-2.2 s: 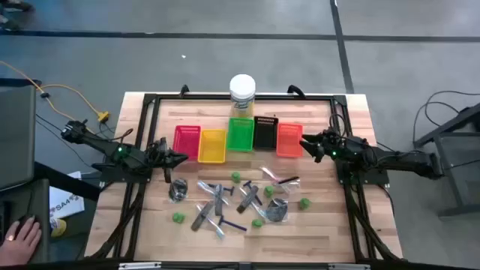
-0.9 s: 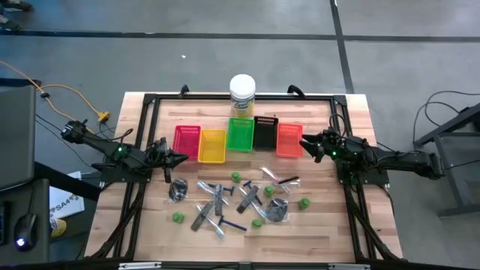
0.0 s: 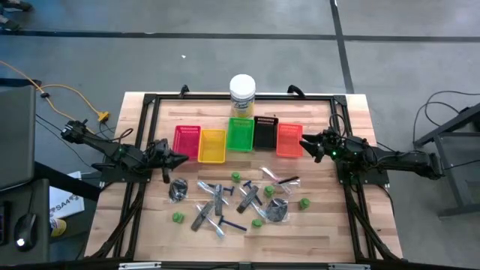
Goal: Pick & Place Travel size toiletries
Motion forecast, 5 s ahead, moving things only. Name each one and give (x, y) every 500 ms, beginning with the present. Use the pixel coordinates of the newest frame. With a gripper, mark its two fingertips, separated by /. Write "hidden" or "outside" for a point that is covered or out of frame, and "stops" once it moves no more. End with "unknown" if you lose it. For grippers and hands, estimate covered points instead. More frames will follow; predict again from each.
robot's left gripper: (189, 157)/(189, 157) (188, 167)/(187, 170) (180, 191)/(179, 195) (166, 197)/(172, 202) (170, 190)/(177, 194) (168, 194)/(175, 198) (172, 203)/(182, 206) (173, 213)/(183, 215) (170, 217)/(180, 220) (174, 219)/(184, 222) (175, 216)/(184, 220)

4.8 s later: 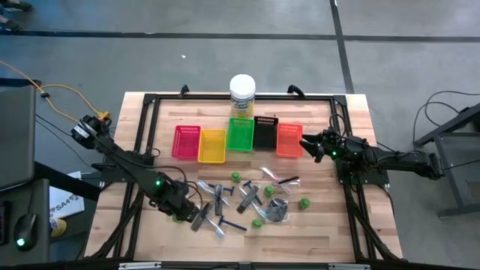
small green bottle: (178, 218) (178, 218) hidden hidden hidden (187, 132) (186, 134) stops
robot's left gripper: (176, 215)/(185, 219) (175, 216)/(185, 221) (176, 219)/(181, 221) (179, 190)/(184, 193) (184, 144)/(189, 147) (186, 130)/(190, 132) (184, 133)/(188, 135) (183, 134)/(188, 136) (182, 134)/(187, 135) (179, 132)/(188, 134) (177, 126)/(186, 128)

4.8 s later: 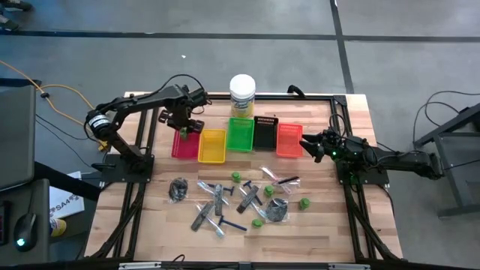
small green bottle: (235, 177) (235, 177) (235, 177) (235, 177) (235, 177) (235, 177) (235, 177) (235, 177) (235, 176) (228, 169) (218, 160)
robot's left gripper: (179, 129)/(187, 131) (179, 128)/(188, 130) (210, 142)/(215, 149) (236, 158)/(236, 168) (240, 166)/(239, 179) (239, 170)/(236, 182) (240, 171)/(237, 183) (241, 172)/(238, 182) (240, 175)/(238, 179) (231, 164)/(232, 169) (203, 140)/(206, 144)

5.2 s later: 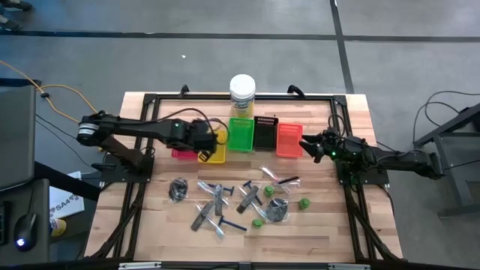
robot's left gripper: (195, 136)/(199, 139) (183, 141)/(187, 142) (182, 140)/(187, 142) (181, 142)/(186, 144) (180, 142)/(186, 144) (180, 142)/(186, 143) (176, 140)/(185, 142) (185, 131)/(195, 135) (194, 124)/(202, 128) (199, 133)/(205, 137) (200, 133)/(205, 138)
robot's right gripper: (298, 142)/(301, 137) (298, 142)/(301, 137) (298, 142)/(301, 137) (298, 142)/(301, 137) (298, 142)/(301, 137) (298, 142)/(301, 137) (298, 142)/(301, 137) (298, 142)/(301, 137) (298, 142)/(301, 137) (298, 142)/(301, 137) (298, 150)/(297, 150)

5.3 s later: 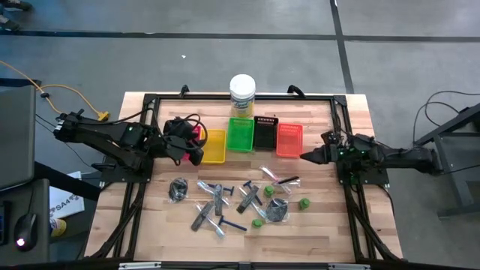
small green bottle: (304, 203) (304, 203) (304, 203) (304, 203) (304, 203) (304, 203) (304, 203) (303, 204) (302, 205) (297, 200) (285, 185)
robot's left gripper: (200, 134)/(206, 139) (200, 134)/(206, 140) (200, 134)/(206, 140) (200, 134)/(206, 140) (200, 134)/(206, 140) (200, 134)/(206, 140) (200, 135)/(206, 141) (200, 136)/(206, 141) (200, 136)/(206, 141) (200, 136)/(206, 141) (212, 141)/(216, 148)
robot's right gripper: (303, 155)/(300, 157) (312, 176)/(314, 177) (325, 208)/(334, 206) (317, 214)/(326, 209) (306, 221)/(315, 214) (304, 220)/(312, 213) (302, 210)/(310, 202) (296, 208)/(304, 200) (295, 210)/(298, 207) (297, 212)/(299, 209) (288, 203)/(289, 200)

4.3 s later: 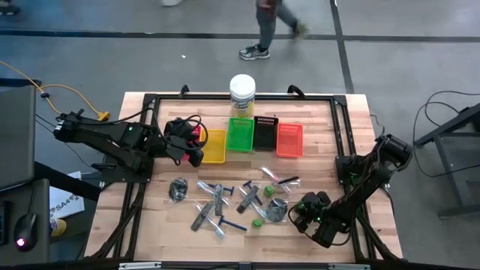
small green bottle: (301, 205) (290, 191) (278, 177) (270, 163) (264, 162) (260, 164) (258, 165) (257, 165) (256, 166) (255, 166) (242, 161)
robot's left gripper: (200, 136)/(206, 141) (206, 138)/(211, 144) (224, 143)/(228, 153) (256, 141)/(258, 153) (266, 149)/(267, 159) (266, 151)/(268, 161) (266, 152)/(267, 162) (267, 157)/(267, 163) (267, 161)/(267, 166) (267, 163)/(267, 166) (263, 163)/(263, 167)
robot's right gripper: (296, 211)/(298, 209) (296, 214)/(297, 210) (276, 190)/(276, 187) (263, 171)/(263, 168) (257, 171)/(257, 168) (252, 175)/(251, 172) (249, 174)/(249, 171) (249, 172)/(249, 169) (249, 171)/(248, 168) (249, 172)/(249, 169) (257, 178)/(258, 168)

